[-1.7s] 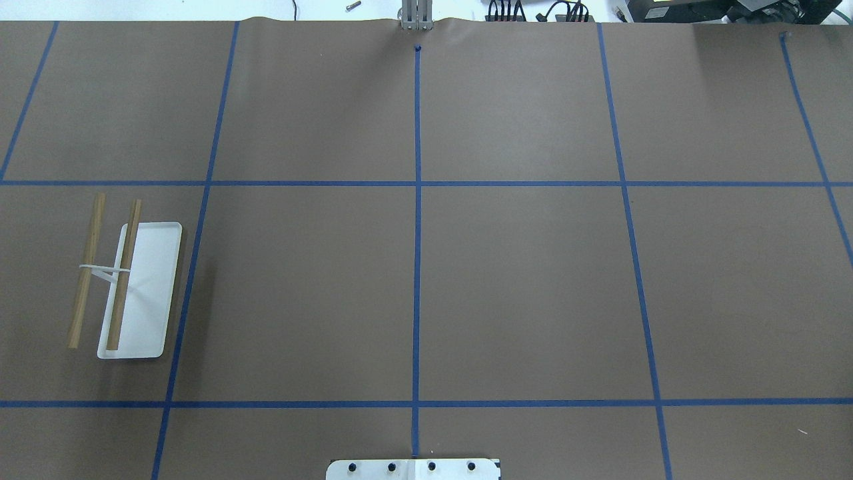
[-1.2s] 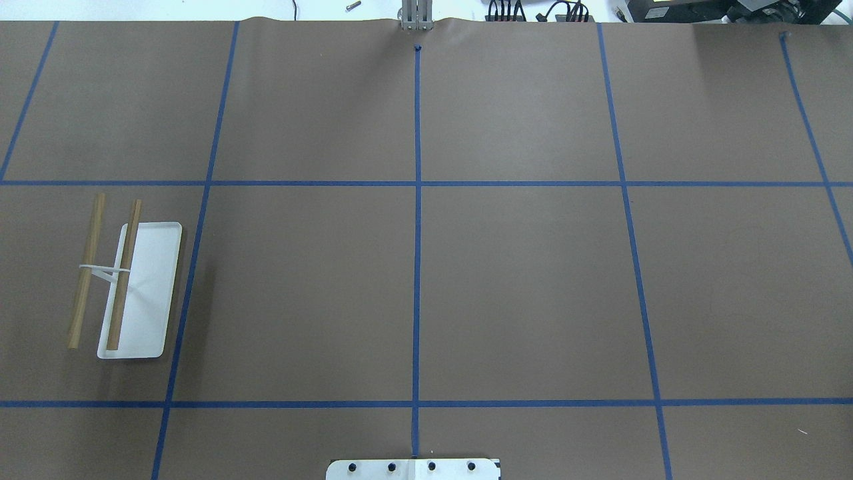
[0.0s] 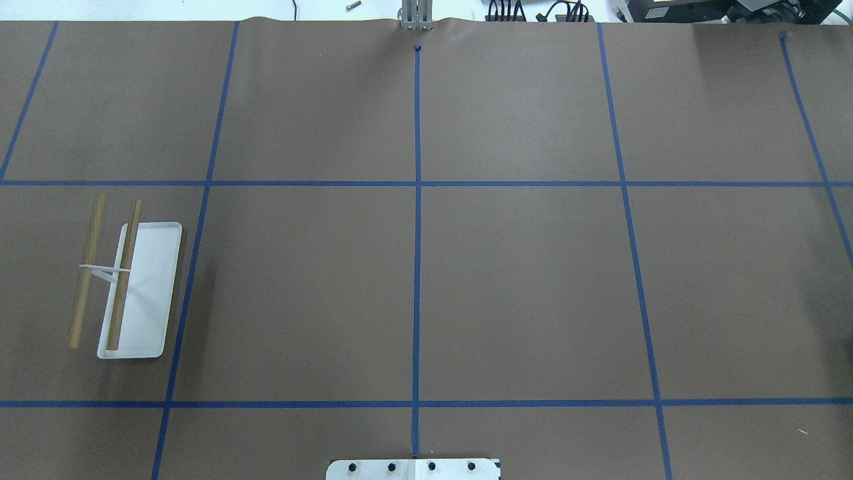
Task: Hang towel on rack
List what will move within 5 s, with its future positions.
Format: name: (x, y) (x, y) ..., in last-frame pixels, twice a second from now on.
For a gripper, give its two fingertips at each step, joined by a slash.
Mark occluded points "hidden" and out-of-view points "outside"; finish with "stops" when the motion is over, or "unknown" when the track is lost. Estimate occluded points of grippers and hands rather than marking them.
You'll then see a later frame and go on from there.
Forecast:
blue towel: hidden (803, 260) (721, 198) (633, 190) (545, 183) (501, 177) (491, 161) (472, 160) (464, 157) stops
robot's left gripper: outside outside outside/(8, 99) (88, 106)/(131, 66) (189, 118)/(227, 61) (237, 125)/(265, 59) (325, 122)/(333, 53) (401, 138)/(398, 68) (430, 153)/(424, 83) (429, 156)/(424, 88) (434, 161)/(429, 92)
robot's right gripper: outside outside (798, 137)/(798, 137) (671, 109)/(671, 109) (578, 111)/(578, 111) (528, 99)/(528, 99) (511, 84)/(511, 84) (495, 75)/(495, 75) (484, 74)/(484, 74) stops

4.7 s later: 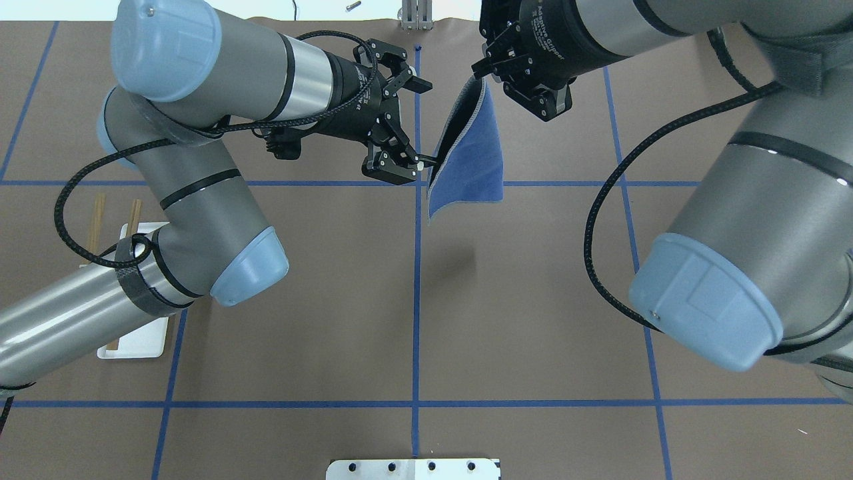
blue towel: (468, 155) (465, 157) (466, 157) (469, 157) (477, 157) (470, 169) (469, 164) (441, 182) (398, 204) (285, 217) (173, 219)
robot's left gripper: (431, 159)/(426, 92) (437, 162)/(431, 94) (443, 169)/(438, 100) (446, 165)/(443, 106) (447, 139)/(447, 136) (441, 139)/(441, 139) (439, 140)/(439, 140) (435, 142)/(435, 141) (386, 168)/(386, 168) (277, 194)/(277, 194) (140, 191)/(141, 191)
robot's right gripper: (482, 72)/(482, 72) (481, 73)/(481, 73) (480, 73)/(480, 73) (481, 75)/(481, 75) (485, 78)/(485, 78) (486, 79)/(486, 79) (486, 77)/(486, 78) (482, 57)/(497, 92) (528, 48)/(570, 124) (551, 65)/(596, 132) (559, 76)/(607, 137)

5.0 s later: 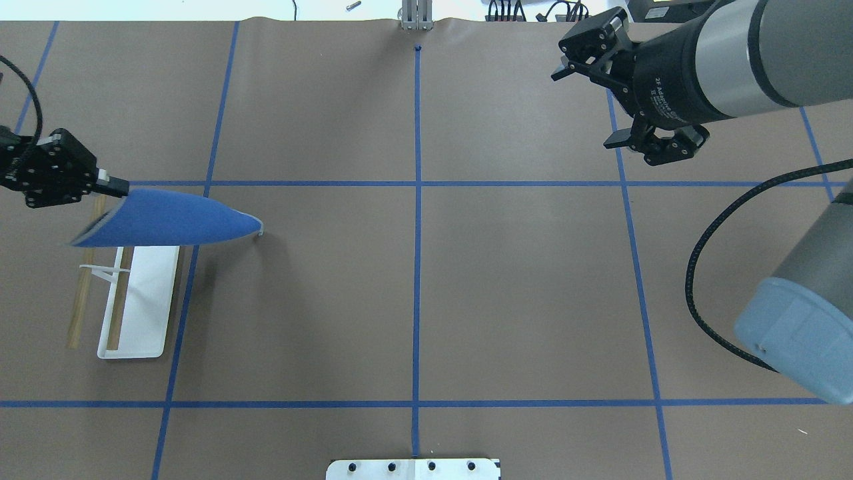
blue towel: (165, 219) (105, 227) (91, 237) (93, 238) (107, 239) stops
robot's left gripper: (133, 191)/(133, 191) (42, 214)/(42, 214) (12, 235)/(12, 235) (10, 238)/(11, 236) outside outside outside outside outside outside outside
robot's right gripper: (560, 77)/(608, 137) (564, 84)/(613, 140) (564, 83)/(613, 139) (566, 79)/(615, 136) (576, 73)/(625, 129) (618, 81)/(674, 125) (681, 107)/(745, 129) (777, 121)/(839, 122) outside outside outside

